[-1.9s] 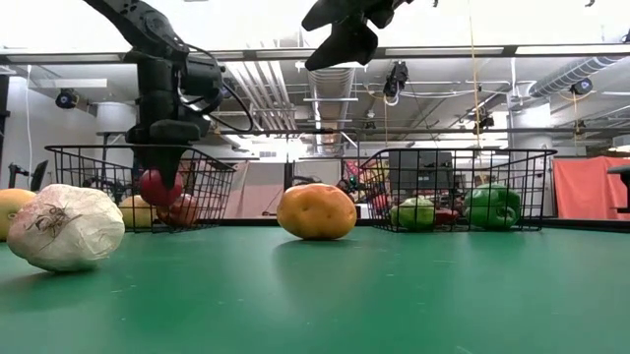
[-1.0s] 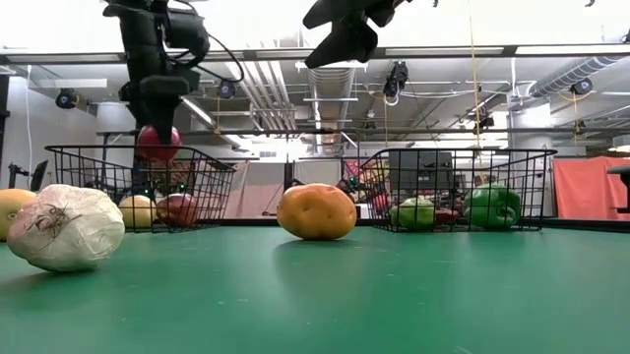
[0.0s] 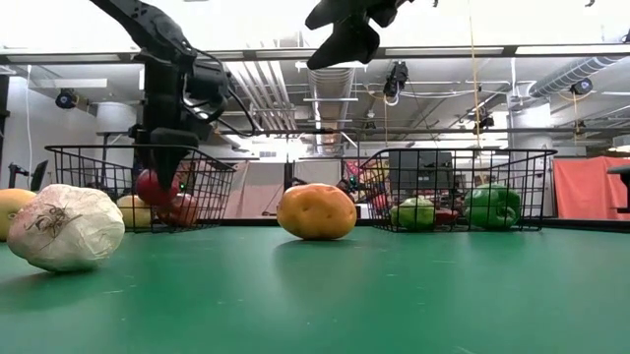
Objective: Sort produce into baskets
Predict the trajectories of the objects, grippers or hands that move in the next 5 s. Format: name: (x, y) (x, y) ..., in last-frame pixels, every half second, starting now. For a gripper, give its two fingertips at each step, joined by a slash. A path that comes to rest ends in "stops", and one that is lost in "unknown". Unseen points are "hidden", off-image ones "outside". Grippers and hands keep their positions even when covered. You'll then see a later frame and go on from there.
red apple: (157, 187) (159, 200) (142, 209) (151, 209) (148, 210) stops
orange-brown potato: (316, 211) (316, 211) (316, 211) (316, 211) (316, 211) (316, 211) (316, 204) (349, 122) (418, 117) (463, 154) (474, 168)
robot's left gripper: (155, 182)/(166, 190) (153, 171)/(166, 178) (162, 130)/(179, 125) (176, 70)/(188, 50) (182, 68)/(194, 51) (185, 78)/(197, 64) (189, 78)/(202, 64) stops
robot's right gripper: (307, 29)/(309, 66) (308, 32)/(310, 69) (308, 37)/(311, 73) (302, 123)/(311, 133) (305, 183)/(317, 180) (304, 201)/(316, 196) (302, 213)/(311, 208) (327, 112)/(335, 117) (410, 109)/(427, 110) (452, 157)/(471, 151) (461, 172)/(480, 165)

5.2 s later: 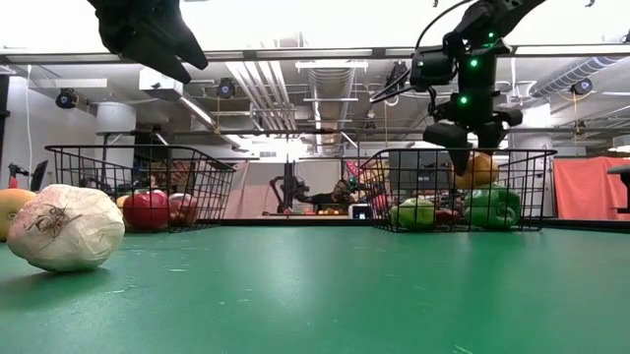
orange-brown potato: (475, 171) (475, 198) (474, 210) stops
white garlic bulb: (66, 228) (66, 228) (66, 228) (66, 228) (66, 228) (66, 228) (66, 228) (68, 228) (101, 227) (207, 97) (271, 19)
robot's left gripper: (190, 81)/(205, 67) (190, 80)/(205, 67) (178, 93)/(185, 68) (163, 94)/(150, 52) (151, 137)/(111, 99) (155, 154)/(107, 129) (116, 193)/(65, 186) (108, 232)/(57, 247) (113, 234)/(89, 242) (210, 140)/(197, 144) outside
robot's right gripper: (460, 173)/(481, 165) (457, 171)/(480, 163) (448, 146)/(472, 142) (428, 122)/(448, 124) (423, 103)/(437, 110) (424, 103)/(437, 109) (426, 104)/(438, 110) (430, 113)/(442, 118) (430, 113)/(442, 118) (429, 107)/(439, 114) (404, 54)/(398, 74)

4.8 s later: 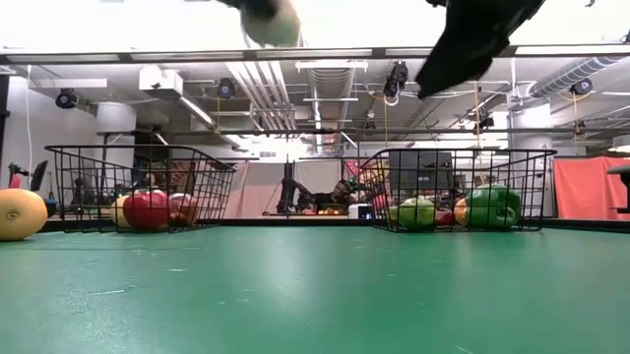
white garlic bulb: (271, 19) hidden (306, 1) (313, 2) (327, 5) (341, 8) (355, 11) (388, 60) (424, 121) (461, 181) (426, 199)
robot's left gripper: (273, 30)/(268, 23) outside outside outside outside (296, 4)/outside (257, 5)/outside (229, 38)/outside (226, 45)/(238, 12) (215, 64)/(228, 44) (145, 94)/(159, 84)
robot's right gripper: (416, 85)/(419, 99) outside/(383, 6) outside outside outside outside (334, 7)/(345, 5) (415, 107)/(427, 108) (451, 145)/(466, 143) (448, 145)/(467, 143) (441, 145)/(466, 142)

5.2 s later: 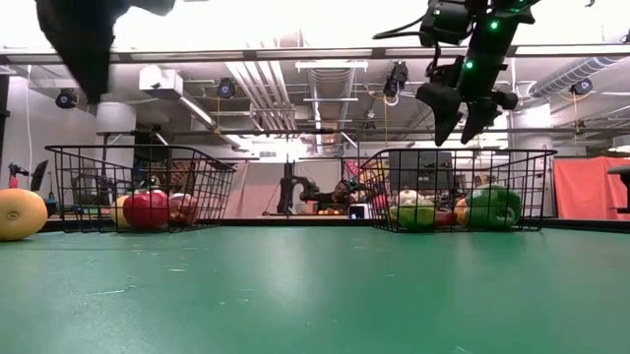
yellow lemon: (16, 214) (16, 214) (16, 214) (16, 214) (15, 214) (14, 214) (13, 214) (14, 211) (24, 199) (53, 167) (147, 72)
robot's left gripper: (100, 103)/(108, 95) (45, 101)/outside (44, 90)/outside (9, 118)/outside (8, 166)/outside (6, 175)/outside (20, 191)/outside (24, 203)/outside (21, 211)/outside (62, 173)/(24, 181) (159, 70)/(143, 61)
robot's right gripper: (438, 144)/(462, 142) (423, 137)/(445, 139) (346, 77)/(359, 96) (294, 77)/(309, 94) (294, 82)/(308, 96) (300, 88)/(313, 101) (303, 92)/(316, 104) (304, 93)/(316, 105) (307, 93)/(317, 107) (317, 98)/(324, 111) (315, 74)/(316, 92)

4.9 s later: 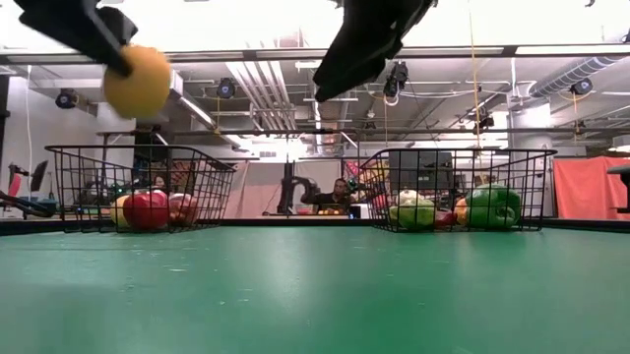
yellow lemon: (137, 82) (190, 31) (222, 30) (203, 108) (173, 144) (158, 175) (158, 206) stops
robot's left gripper: (145, 86)/(127, 79) (195, 29)/(184, 18) (220, 26)/(231, 18) (203, 105)/(215, 98) (172, 141)/(185, 140) (153, 163)/(166, 170) (147, 165)/(164, 176) (181, 142)/(194, 133) (150, 61)/(139, 17) (89, 8)/outside outside
robot's right gripper: (315, 85)/(317, 100) (324, 46)/(322, 71) (333, 6)/(330, 37) (335, 9)/(332, 40) (335, 14)/(333, 45) (336, 15)/(333, 46) (336, 16)/(333, 47) (336, 15)/(334, 48) outside/(342, 16) outside outside/(324, 70)

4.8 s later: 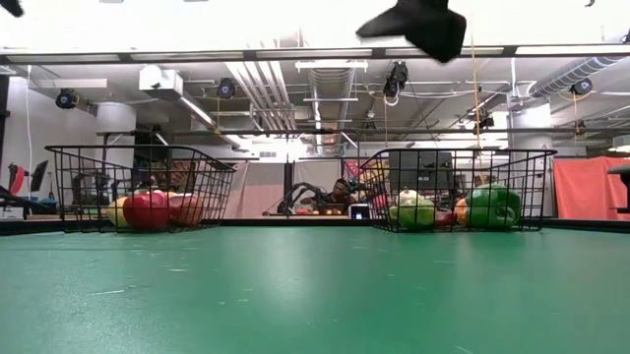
orange-red tomato: hidden hidden hidden hidden hidden (5, 200) hidden hidden (3, 193) (2, 193) (45, 133)
robot's left gripper: (17, 12)/outside outside outside outside outside outside outside outside outside outside outside
robot's right gripper: outside/(355, 29) outside/(225, 58) outside/(29, 70) outside/(25, 103) outside/(34, 125) outside/(32, 124) outside/(3, 126) outside/(20, 172) outside outside outside/(69, 113)

